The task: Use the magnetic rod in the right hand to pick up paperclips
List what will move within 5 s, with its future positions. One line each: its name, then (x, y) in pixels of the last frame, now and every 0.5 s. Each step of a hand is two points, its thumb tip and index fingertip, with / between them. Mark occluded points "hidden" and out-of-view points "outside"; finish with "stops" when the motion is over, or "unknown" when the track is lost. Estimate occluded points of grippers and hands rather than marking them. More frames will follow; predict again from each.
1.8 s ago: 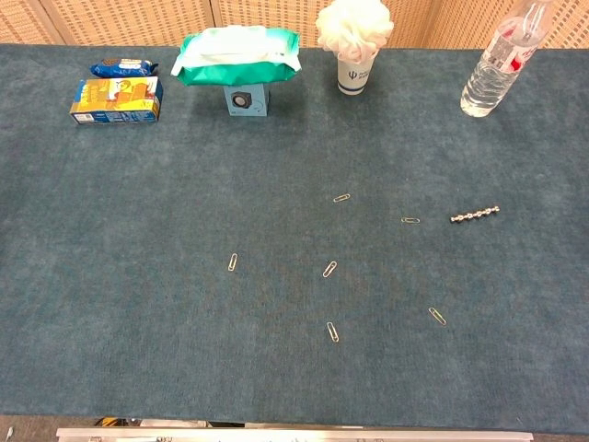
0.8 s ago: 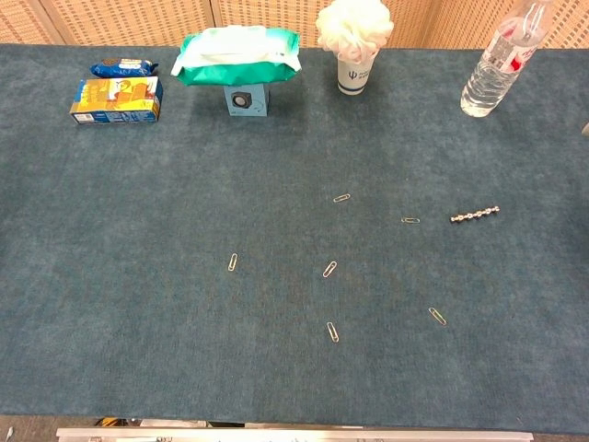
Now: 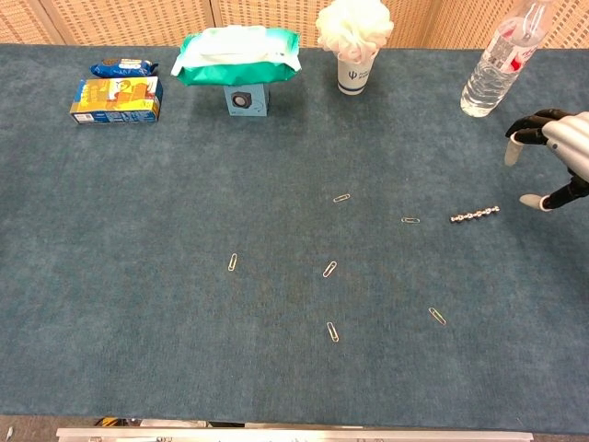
white and black robot hand: (522, 199)/(510, 164) (494, 212)/(480, 184) (496, 213)/(482, 186) (491, 216)/(477, 189) (482, 221)/(468, 197) (473, 224)/(461, 204) (463, 227)/(452, 209) (461, 227)/(453, 212) stops

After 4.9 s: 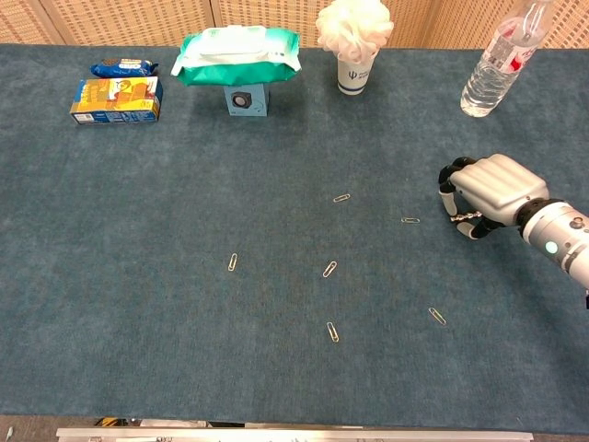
silver beaded magnetic rod: (475, 215) (475, 215) (478, 213) (486, 211) (475, 208) (453, 203) (435, 205) (423, 213) (425, 235) (433, 267) (452, 292)
metal paperclip: (410, 220) (410, 220) (410, 220) (410, 220) (410, 220) (410, 220) (409, 222) (407, 227) (406, 249) (414, 281) (432, 306)
white and black robot hand: (458, 226)/(453, 215) (457, 224)/(454, 215) (461, 222)/(456, 212) (472, 215)/(468, 203) (474, 209)/(470, 198) (458, 201)/(453, 191) (440, 202)/(435, 192) (428, 210)/(422, 200) (430, 233)/(425, 224) (441, 267)/(434, 257) (459, 292)/(452, 282)

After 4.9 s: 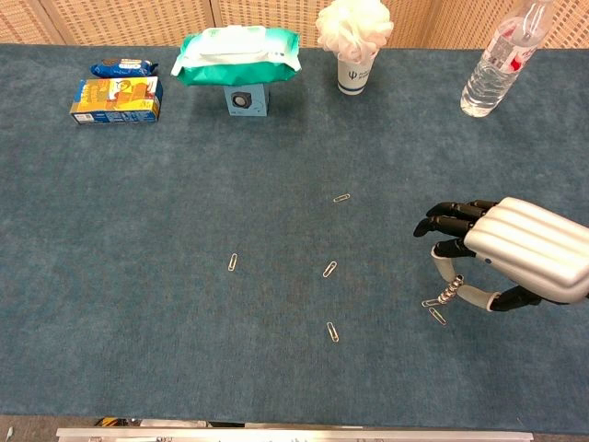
silver beaded magnetic rod: (451, 289) (456, 302) (455, 301) (447, 294) (427, 272) (398, 253) (377, 251) (360, 251) (349, 251) (341, 250) (346, 230)
metal paperclip: (432, 303) (435, 316) (436, 314) (428, 308) (410, 287) (383, 269) (364, 269) (349, 267) (338, 266) (330, 266) (335, 248)
metal paperclip: (437, 316) (437, 316) (438, 316) (433, 306) (414, 285) (388, 267) (368, 266) (352, 264) (343, 264) (335, 264) (340, 246)
metal paperclip: (329, 269) (329, 269) (329, 269) (329, 269) (329, 269) (329, 269) (329, 269) (329, 269) (329, 269) (330, 270) (336, 252)
white and black robot hand: (458, 290)/(451, 280) (464, 301)/(456, 292) (462, 300)/(454, 292) (454, 294)/(447, 285) (434, 272)/(427, 263) (403, 252)/(396, 243) (381, 250)/(374, 241) (363, 249)/(357, 242) (352, 249)/(345, 241) (343, 248)/(336, 240) (349, 229)/(341, 221)

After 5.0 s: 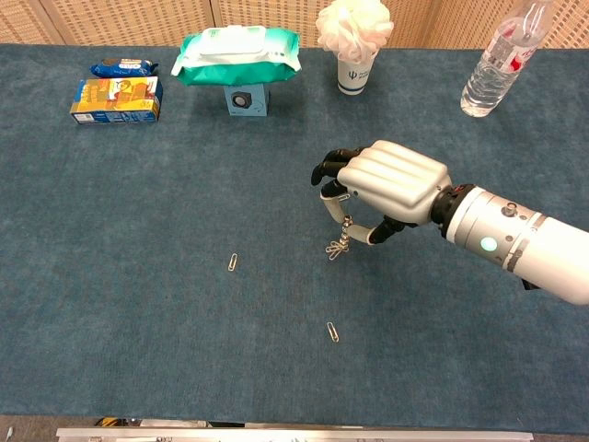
silver beaded magnetic rod: (346, 230) (353, 201) (354, 185) (347, 176) (346, 178) (361, 171) (417, 173) (463, 192) (485, 211) (496, 218) (496, 218)
metal paperclip: (335, 248) (341, 219) (344, 202) (337, 193) (335, 196) (347, 189) (399, 189) (441, 203) (462, 213) (471, 215) (471, 215)
metal paperclip: (340, 246) (345, 218) (347, 203) (342, 193) (341, 196) (352, 189) (403, 190) (445, 205) (464, 216) (471, 218) (471, 218)
metal paperclip: (336, 252) (341, 224) (344, 207) (338, 197) (336, 200) (348, 193) (400, 194) (443, 208) (463, 217) stops
metal paperclip: (341, 198) (341, 198) (341, 198) (341, 198) (341, 199) (354, 191) (406, 192) (448, 207) (466, 217) (473, 217) (473, 217)
white and black robot hand: (349, 229)/(341, 221) (355, 196)/(352, 188) (355, 180)/(351, 171) (348, 170)/(344, 162) (345, 174)/(342, 165) (360, 166)/(359, 159) (421, 169)/(417, 160) (470, 187)/(461, 168) (506, 198)/(486, 149) (560, 190)/(538, 92) outside

